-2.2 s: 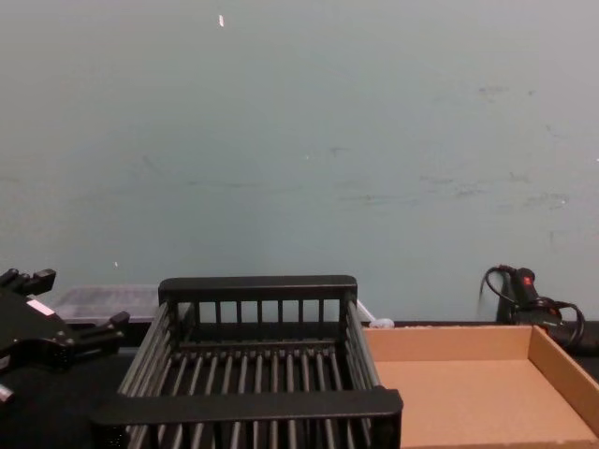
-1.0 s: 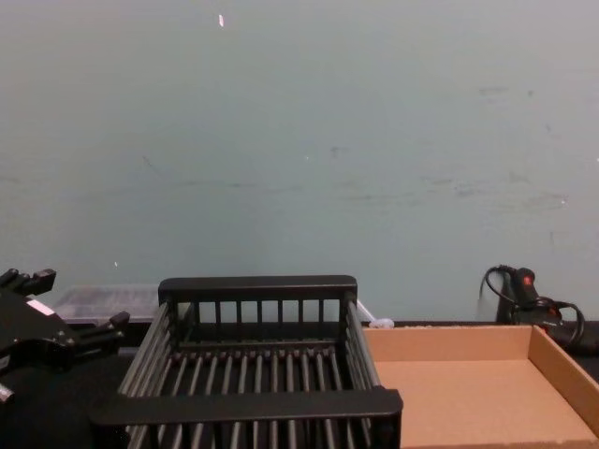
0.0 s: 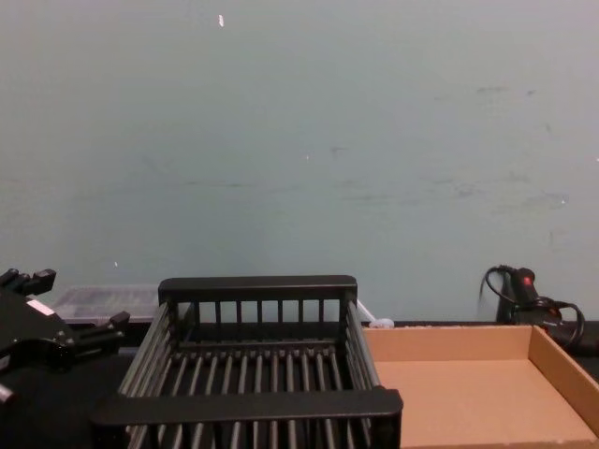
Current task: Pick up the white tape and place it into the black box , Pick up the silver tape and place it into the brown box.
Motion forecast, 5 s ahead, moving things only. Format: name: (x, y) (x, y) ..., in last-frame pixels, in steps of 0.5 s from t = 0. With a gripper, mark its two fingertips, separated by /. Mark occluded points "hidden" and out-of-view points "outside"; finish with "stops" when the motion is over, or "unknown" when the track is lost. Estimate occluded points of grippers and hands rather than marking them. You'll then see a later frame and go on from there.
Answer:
white tape roll: hidden hidden hidden (597, 438) (597, 425) (597, 407) (580, 384) (559, 370) (537, 359) (516, 348) (505, 342)

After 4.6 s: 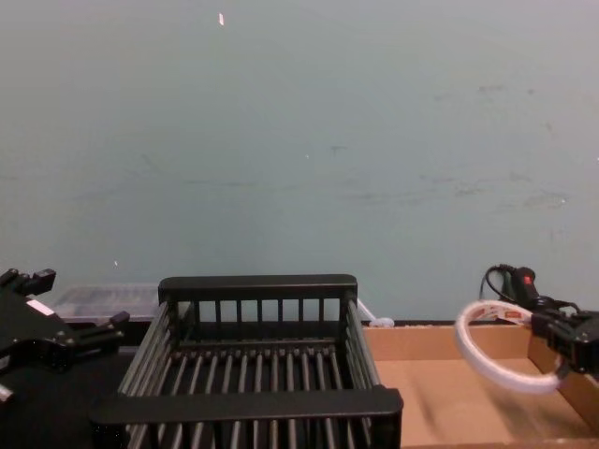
white tape roll: (512, 346) (503, 340) (494, 335) (478, 326) (434, 309) (389, 301) (347, 299) (304, 297) (298, 299) (291, 300) (285, 301)
right gripper: (533, 325)/(542, 318) (523, 319)/(532, 313) (513, 314)/(523, 308) (497, 305)/(507, 299) (456, 285)/(466, 278) (412, 276)/(422, 269) (369, 274)/(379, 266) (326, 271)/(336, 263) (319, 273)/(329, 264) (311, 274)/(322, 265) (304, 275)/(314, 267)

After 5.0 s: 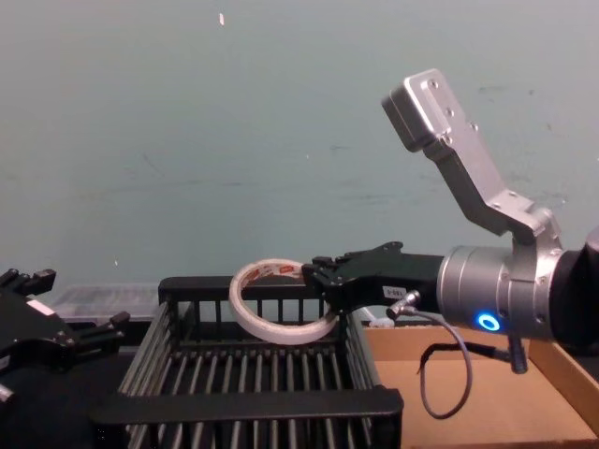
white tape roll: (285, 301) (284, 317) (280, 398) stops
right gripper: (304, 275)/(314, 267) (302, 276)/(316, 266) (291, 280)/(322, 261) (279, 289)/(335, 254) (307, 273)/(369, 241) (357, 289)/(421, 255) (399, 316)/(464, 277) (436, 353)/(501, 305) (482, 378)/(549, 327) (528, 404)/(597, 350) (576, 447)/(597, 430)

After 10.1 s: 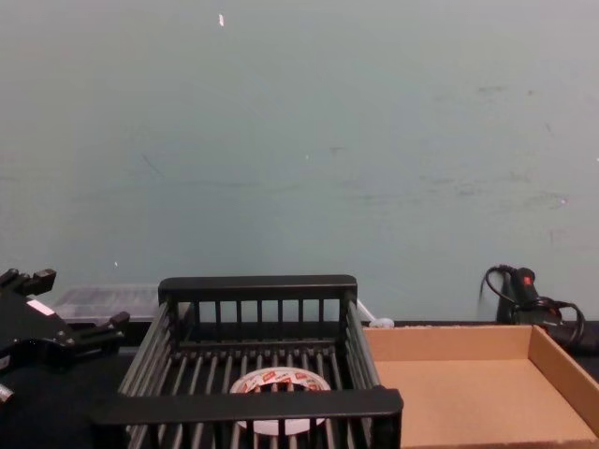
silver tape roll: hidden (488, 447) (496, 436) (505, 414) (505, 396) (495, 372) (481, 348) (478, 340) stops
right gripper: outside (490, 447)/(510, 440) (503, 420)/(521, 410) (513, 395)/(532, 386) (516, 380)/(533, 372) (507, 357)/(525, 352) (492, 335)/(509, 329) (489, 328)/(505, 324) stops

